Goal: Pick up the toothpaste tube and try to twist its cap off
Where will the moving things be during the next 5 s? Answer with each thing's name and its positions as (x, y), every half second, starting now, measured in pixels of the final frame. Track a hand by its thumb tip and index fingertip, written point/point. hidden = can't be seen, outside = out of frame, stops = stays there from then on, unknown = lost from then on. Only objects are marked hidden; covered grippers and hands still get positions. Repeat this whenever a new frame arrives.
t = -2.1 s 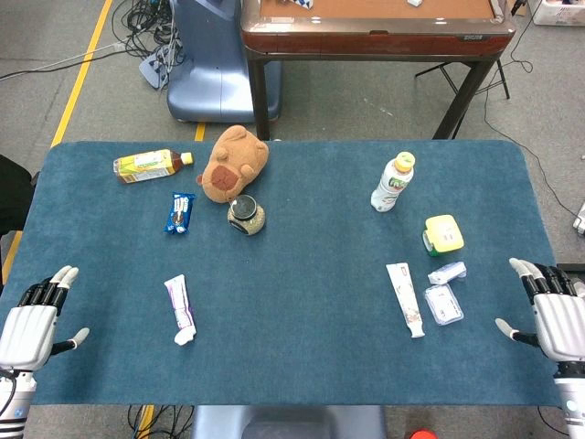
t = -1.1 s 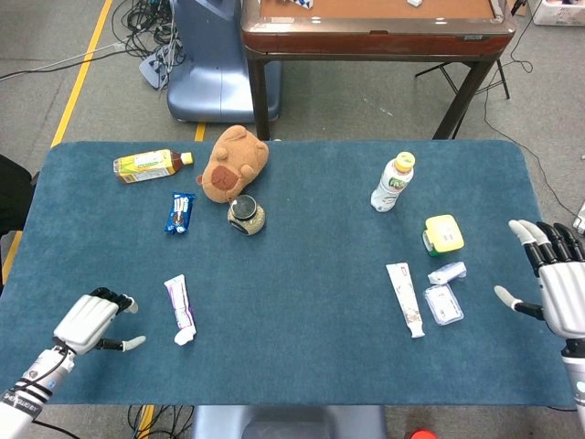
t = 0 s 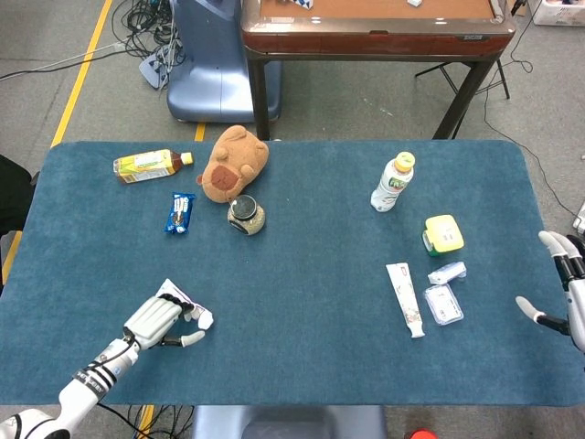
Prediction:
purple and white toothpaste tube: (185, 304) (187, 297) (187, 297) (187, 297) (186, 293) (184, 289) (181, 285) (182, 284) (182, 282) (185, 278) (218, 280)
left robot hand: (203, 334)/(197, 316) (192, 322)/(198, 287) (187, 320)/(199, 283) (192, 313)/(201, 282) (188, 302)/(195, 278) (181, 299)/(187, 276) (179, 294)/(184, 272) (183, 295)/(188, 275) (184, 289)/(186, 273) (188, 284)/(189, 269) (220, 286)/(222, 270)
right robot hand: (517, 299)/(540, 233) (523, 302)/(548, 237) (526, 304)/(551, 239) (530, 307)/(556, 242) (529, 307)/(555, 242) (526, 306)/(551, 241) (524, 307)/(550, 242) (526, 309)/(550, 244) (524, 310)/(548, 244) (463, 305)/(463, 238) (354, 310)/(327, 265)

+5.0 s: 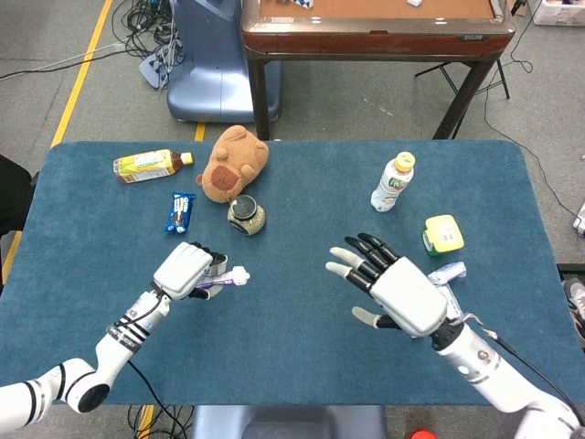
purple and white toothpaste tube: (218, 280) (233, 278) (236, 277) (236, 277) (236, 274) (235, 273) (236, 276) (244, 275) (252, 275) stops
left robot hand: (220, 286)/(222, 270) (235, 284)/(238, 269) (239, 284)/(240, 269) (239, 284)/(241, 268) (235, 280)/(235, 265) (237, 277)/(237, 262) (236, 282)/(235, 267) (244, 282)/(243, 267) (249, 283)/(252, 266) (250, 281)/(255, 263) (250, 279)/(257, 261)
right robot hand: (354, 310)/(327, 265) (305, 312)/(280, 279) (282, 305)/(257, 273) (279, 299)/(256, 267) (292, 294)/(271, 262) (292, 294)/(272, 262) (290, 298)/(266, 240) (265, 292)/(251, 221) (250, 286)/(242, 217) (242, 280)/(238, 212) (239, 278)/(235, 210)

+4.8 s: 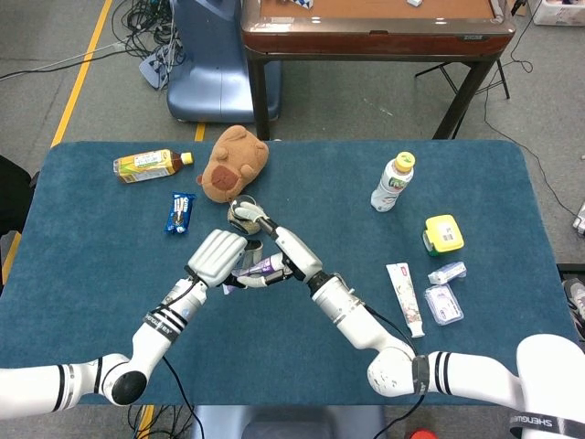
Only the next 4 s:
purple and white toothpaste tube: (254, 271) (255, 271) (251, 270) (252, 270) (250, 270) (238, 275) (217, 287) (218, 292) (217, 295)
left robot hand: (250, 280)/(257, 262) (250, 279)/(257, 261) (247, 277)/(254, 258) (248, 277)/(254, 259) (246, 277)/(249, 262) (238, 281)/(238, 267) (215, 291)/(219, 277) (203, 291)/(216, 267) (168, 274)/(178, 248)
right robot hand: (239, 279)/(235, 211) (239, 276)/(236, 209) (239, 274)/(238, 207) (241, 275)/(240, 206) (246, 275)/(245, 208) (268, 267)/(264, 200) (302, 261)/(298, 192) (334, 262)/(331, 192) (389, 267)/(383, 199)

